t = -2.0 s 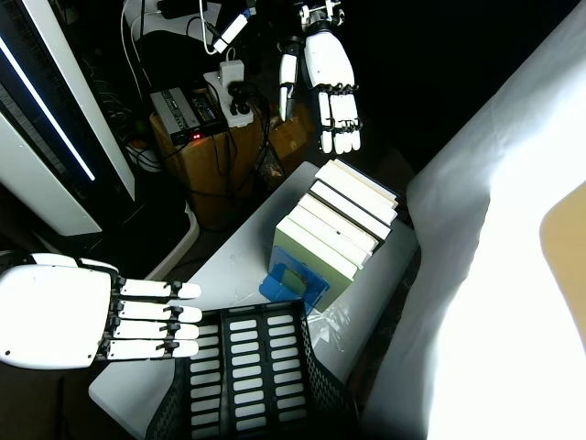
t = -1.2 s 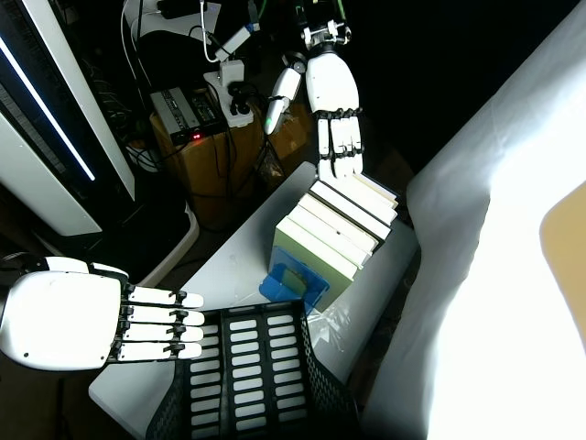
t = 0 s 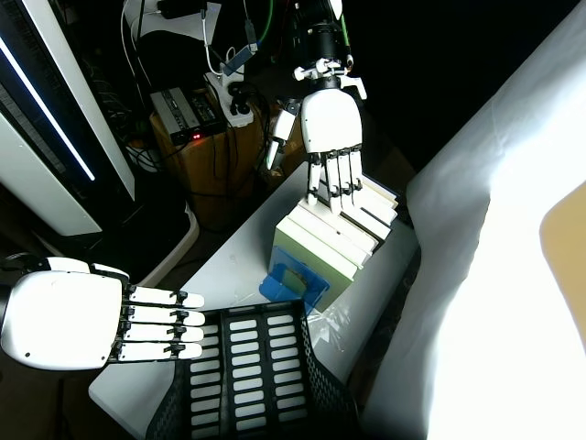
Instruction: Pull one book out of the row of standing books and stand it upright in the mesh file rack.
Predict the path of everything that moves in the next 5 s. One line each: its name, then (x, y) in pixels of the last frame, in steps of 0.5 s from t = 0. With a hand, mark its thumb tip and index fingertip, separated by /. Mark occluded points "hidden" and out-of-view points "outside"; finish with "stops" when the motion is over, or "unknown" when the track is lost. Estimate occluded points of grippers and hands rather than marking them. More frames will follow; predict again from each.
cream paperback book: (327, 242) (322, 239) (310, 231) (303, 226) (298, 223) (295, 221) stops
left robot hand: (129, 278)/(203, 301) (131, 278)/(205, 300) (132, 278)/(206, 300) (131, 278)/(205, 301) (131, 278)/(204, 302) (131, 279)/(204, 304) (135, 276)/(206, 296) (160, 246)/(222, 252) (206, 203)/(257, 205) (237, 188)/(277, 173) (251, 186)/(292, 158)
right robot hand: (269, 169)/(311, 204) (255, 164)/(302, 201) (243, 151)/(286, 192) (231, 140)/(269, 184) (225, 133)/(259, 177) (227, 127)/(258, 171) (238, 121)/(273, 164) (262, 104)/(317, 146) (298, 79)/(368, 109) (327, 72)/(396, 86) (333, 69)/(403, 76)

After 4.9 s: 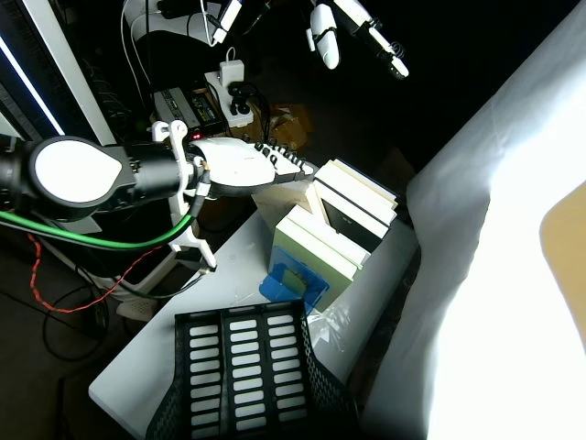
left robot hand: (250, 186)/(291, 158) (256, 186)/(297, 159) (259, 188)/(300, 158) (260, 190)/(302, 157) (257, 191)/(298, 159) (254, 192)/(294, 161) (252, 194)/(291, 164) (254, 195)/(294, 165) (257, 196)/(296, 167) (259, 197)/(299, 169) (261, 198)/(300, 172)
right robot hand: (332, 68)/(402, 76) (336, 71)/(406, 74) (342, 73)/(408, 74) (347, 73)/(410, 74) (348, 70)/(411, 70) (350, 67)/(412, 67) stops

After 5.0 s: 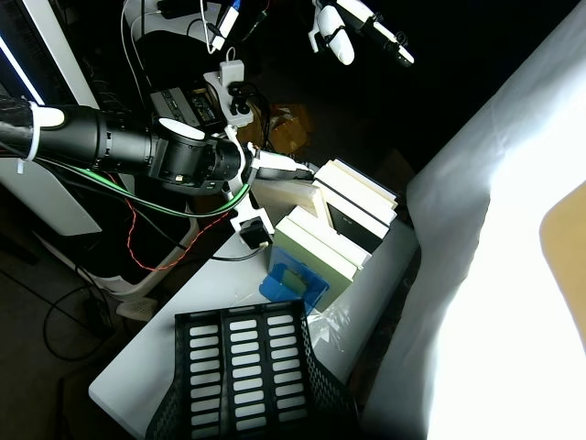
cream paperback book: (298, 222) (293, 225) (292, 224) (294, 220) (294, 220) (294, 220) (296, 219) (297, 218) (299, 216) (300, 213) (304, 203)
left robot hand: (261, 198)/(300, 172) (264, 201)/(288, 186) (264, 200)/(288, 184) (267, 195)/(292, 180) (267, 195)/(293, 180) (268, 195)/(293, 180) (269, 195)/(294, 179) (270, 194)/(295, 179) (273, 194)/(298, 179) (276, 193)/(302, 180) (281, 192)/(313, 176)

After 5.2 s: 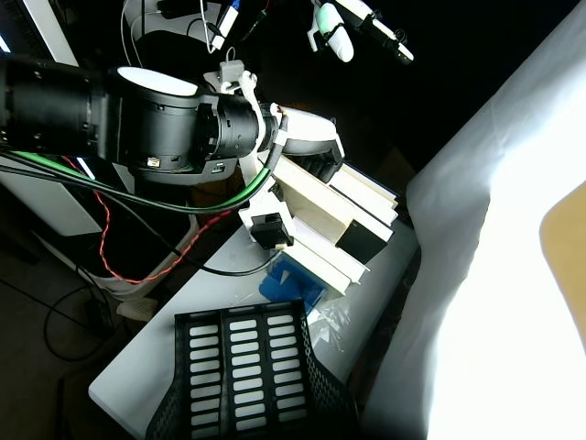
cream paperback book: (306, 200) (313, 199) (325, 208) (326, 223) (318, 256) (300, 314) (289, 332) (279, 346) (272, 358) (267, 369) (264, 378)
left robot hand: (282, 192)/(317, 174) (290, 196)/(328, 176) (301, 210)/(344, 187) (302, 223)/(348, 203) (290, 254)/(338, 240) (266, 302)/(324, 291) (257, 319)/(311, 309) (249, 332)/(299, 324) (244, 345)/(291, 340) (243, 356)/(287, 356) (241, 367)/(284, 372)
right robot hand: (348, 60)/(410, 60) (349, 60)/(411, 61) (347, 64)/(409, 64) (345, 66)/(408, 66) (346, 66)/(409, 67) (345, 70)/(408, 71) (345, 71)/(408, 73) (344, 72)/(407, 74) stops

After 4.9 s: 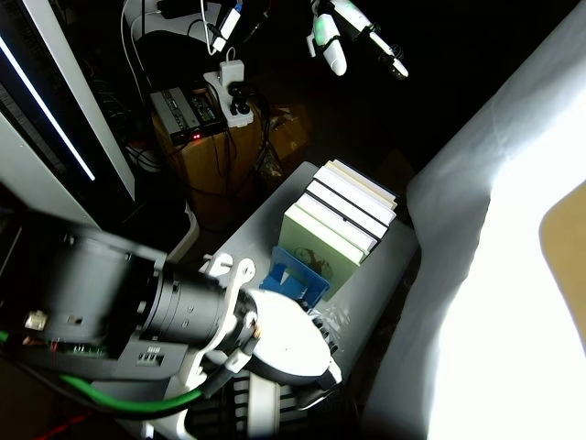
cream paperback book: (264, 379) (262, 372) (274, 376) (265, 383) (252, 386) (250, 387) (246, 386) stops
left robot hand: (241, 367)/(284, 371) (240, 368)/(282, 375) (253, 368)/(294, 375) (245, 380)/(286, 387) (234, 384)/(274, 391) (232, 386)/(273, 393) (228, 384)/(267, 393) (227, 384)/(266, 394) (225, 384)/(265, 394) (223, 383)/(263, 394) (220, 382)/(259, 395)

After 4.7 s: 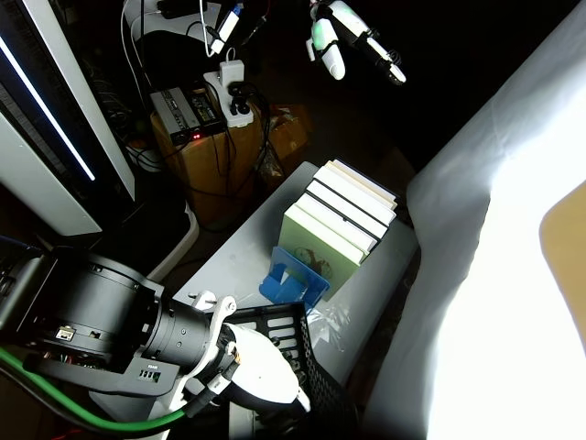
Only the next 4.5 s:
cream paperback book: (243, 386) (242, 383) (242, 381) (242, 383) (249, 374) (267, 359) (284, 346) stops
left robot hand: (222, 383)/(262, 394) (219, 381)/(256, 396) (217, 379)/(251, 398) (216, 387)/(252, 404) (223, 364)/(268, 372) (235, 349)/(299, 346) (241, 324)/(330, 320) (220, 257)/(335, 278) (189, 229)/(289, 233) (137, 183)/(238, 162)
right robot hand: (340, 79)/(403, 82) (340, 77)/(403, 82) (341, 75)/(404, 82) (340, 75)/(403, 82) (340, 76)/(403, 82) (340, 74)/(405, 81) (339, 73)/(406, 80) (336, 76)/(404, 83) (328, 76)/(399, 85) (322, 57)/(400, 71)

